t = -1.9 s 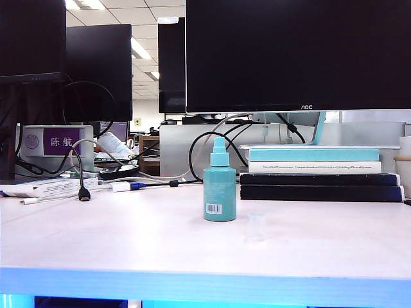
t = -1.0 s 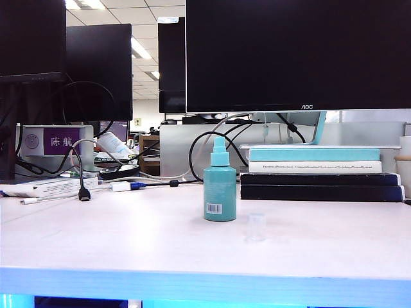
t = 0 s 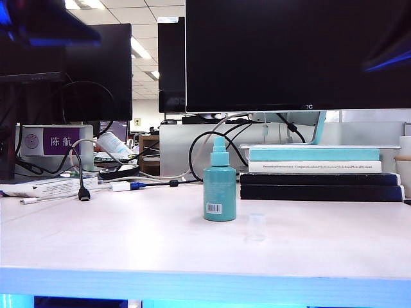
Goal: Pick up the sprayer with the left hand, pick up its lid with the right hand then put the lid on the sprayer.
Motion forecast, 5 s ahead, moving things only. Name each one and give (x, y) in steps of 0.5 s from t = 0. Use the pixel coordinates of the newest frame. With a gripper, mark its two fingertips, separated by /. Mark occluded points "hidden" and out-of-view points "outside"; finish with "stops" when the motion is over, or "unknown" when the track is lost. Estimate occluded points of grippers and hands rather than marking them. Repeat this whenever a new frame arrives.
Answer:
clear plastic lid: (256, 227) (256, 227) (256, 227) (256, 227) (256, 227) (256, 227) (256, 227) (256, 227) (264, 224) (266, 220) (266, 195)
robot's left gripper: (105, 42)/(105, 42) (124, 78)/(124, 77) (132, 109)/(133, 111) (150, 129)/(148, 133) (181, 148)/(178, 155) (199, 155)/(198, 158) (206, 166)/(206, 169) (227, 172)/(228, 174) (234, 181)/(237, 183) (233, 182)/(236, 185) (232, 184)/(234, 186)
robot's right gripper: (369, 65)/(369, 65) (321, 109)/(321, 109) (282, 126)/(282, 126) (251, 156)/(281, 177) (240, 167)/(272, 188) (238, 206)/(272, 220) (241, 212)/(276, 220) (237, 219)/(269, 226) (245, 223)/(268, 227) (251, 224)/(265, 226) (253, 201)/(262, 202)

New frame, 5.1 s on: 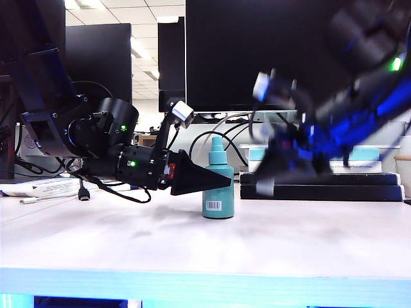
teal spray bottle: (218, 180) (236, 183) (252, 185) stops
clear plastic lid: (265, 184) (261, 145) (257, 111) (255, 121) (253, 129) (251, 135) (250, 141) stops
robot's left gripper: (232, 184)/(234, 186) (244, 188)/(243, 187) (268, 191)/(267, 190) (268, 191)/(267, 190) (268, 191)/(267, 190) (268, 192)/(267, 190) (268, 192)/(267, 191) (265, 201)/(266, 196) (224, 199)/(227, 205) (136, 138)/(149, 136) (76, 52)/(88, 42)
robot's right gripper: (252, 181)/(261, 183) (244, 104)/(253, 106) (244, 108)/(253, 110) (242, 121)/(251, 124) (240, 125)/(250, 128) (232, 124)/(257, 132) (225, 117)/(260, 128) (255, 76)/(290, 88) (286, 65)/(321, 77) (320, 26)/(363, 35) (395, 4)/outside

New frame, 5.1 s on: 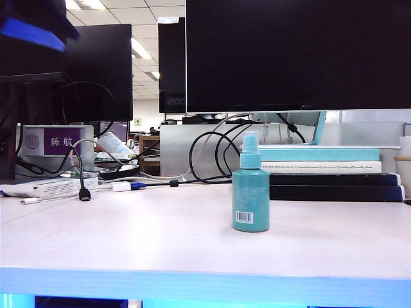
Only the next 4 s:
robot's left gripper: (71, 48)/(84, 38) (31, 39)/(56, 32) outside outside outside outside outside outside outside
robot's right gripper: (404, 6)/outside outside outside outside outside outside outside outside outside

